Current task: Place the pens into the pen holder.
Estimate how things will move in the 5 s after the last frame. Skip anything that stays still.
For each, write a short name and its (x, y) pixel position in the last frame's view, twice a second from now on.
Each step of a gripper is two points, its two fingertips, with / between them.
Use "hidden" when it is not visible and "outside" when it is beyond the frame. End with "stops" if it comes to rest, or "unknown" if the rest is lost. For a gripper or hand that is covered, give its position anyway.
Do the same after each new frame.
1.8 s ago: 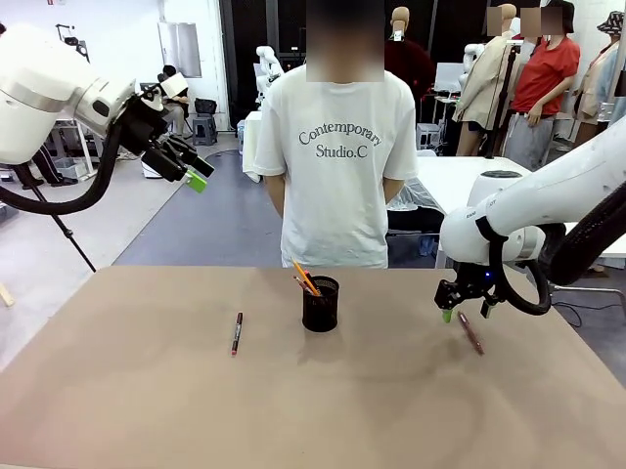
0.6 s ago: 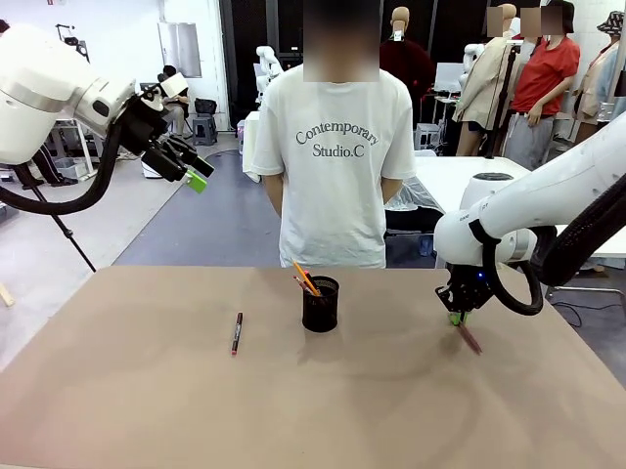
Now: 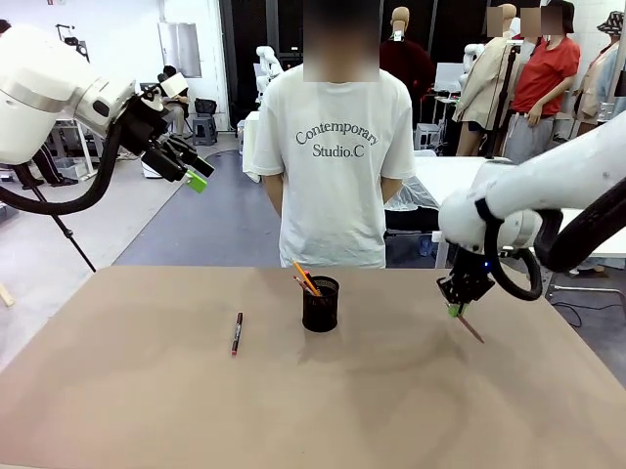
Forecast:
dark red pen: (466, 323) (467, 282) (453, 208) (454, 203) (430, 198) (375, 186) (336, 199) (321, 206) (313, 210) (300, 234) (313, 246)
robot's right gripper: (457, 311)/(453, 312) (453, 274)/(451, 274) (447, 197)/(447, 196) (447, 190)/(448, 188) (427, 189)/(428, 187) (368, 160)/(368, 160) (327, 182)/(326, 184) (324, 185)/(323, 187) (321, 187)/(320, 189) (296, 220)/(294, 222) (323, 227)/(322, 229)

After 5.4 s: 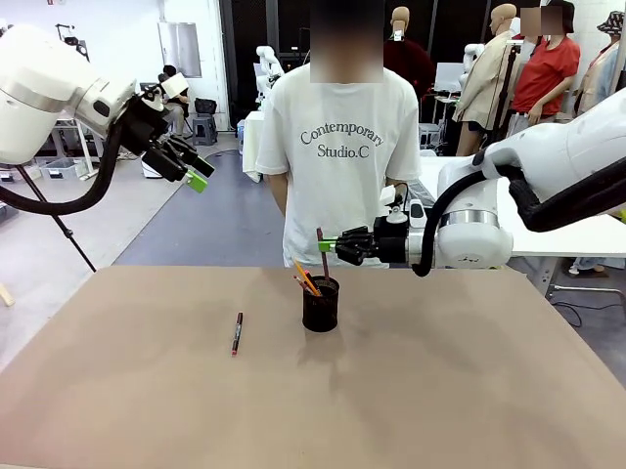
dark red pen: (324, 256) (319, 267) (318, 280) (317, 292) stops
robot's right gripper: (319, 242)/(318, 244) (315, 251)/(313, 255) (321, 246)/(314, 258) (326, 252)/(320, 272) (326, 263)/(322, 284) (327, 262)/(323, 282) (332, 261)/(330, 282) (379, 229)/(381, 251) (421, 200)/(431, 217) (437, 185)/(449, 202) (436, 187)/(448, 203)

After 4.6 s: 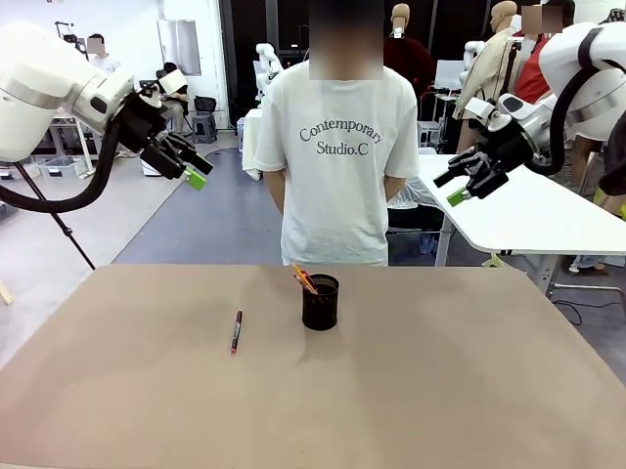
robot's left gripper: (203, 186)/(211, 171) (203, 186)/(211, 171) (209, 195)/(213, 180) (217, 231)/(205, 216) (220, 236)/(208, 222) (215, 247)/(194, 234) (233, 262)/(204, 255) (248, 286)/(217, 278) (240, 317)/(207, 302) (241, 320)/(208, 305) (244, 319)/(209, 309)

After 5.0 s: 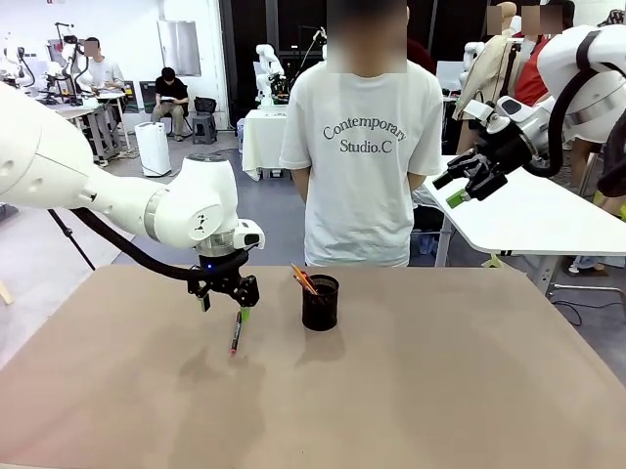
black marker with red end: (237, 333) (237, 333) (237, 333) (237, 333) (236, 329) (239, 315) (258, 280) (270, 249) (265, 236) (284, 231) (302, 227)
robot's left gripper: (244, 319)/(209, 309) (248, 316)/(212, 312) (253, 320)/(216, 317) (248, 324)/(222, 322) (240, 323)/(233, 323) (241, 316)/(236, 316) (270, 271)/(265, 272) (280, 227)/(278, 228) (271, 225)/(270, 226) (275, 223)/(274, 224) (305, 206)/(304, 206)

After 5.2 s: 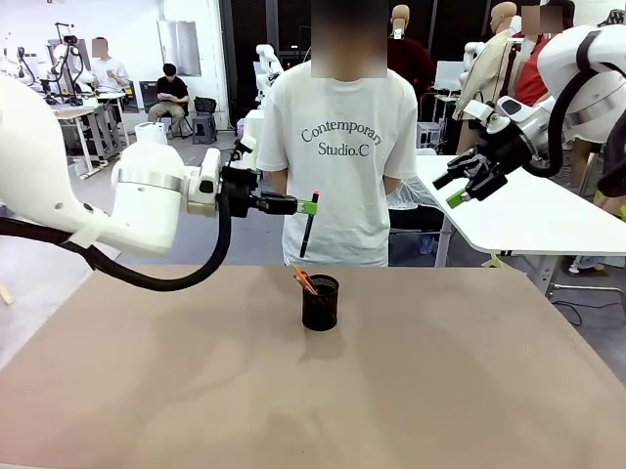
black marker with red end: (309, 225) (322, 236) (325, 242) (329, 249) (332, 258) (327, 267) (325, 291) (318, 296) stops
robot's left gripper: (315, 209)/(314, 208) (329, 223)/(328, 221) (330, 226)/(329, 224) (338, 236)/(337, 234) (335, 245)/(334, 242) (333, 248)/(332, 245) (332, 251)/(329, 241) (329, 254)/(322, 235) (328, 255)/(321, 234) (328, 254)/(321, 233) (308, 244)/(305, 226)

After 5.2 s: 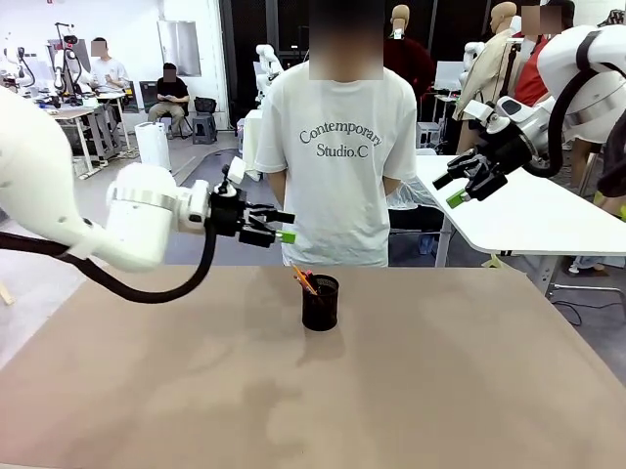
robot's left gripper: (292, 237)/(292, 217) (252, 223)/(254, 203) (222, 219)/(225, 203) (202, 205)/(210, 187) (193, 199)/(202, 181) stops

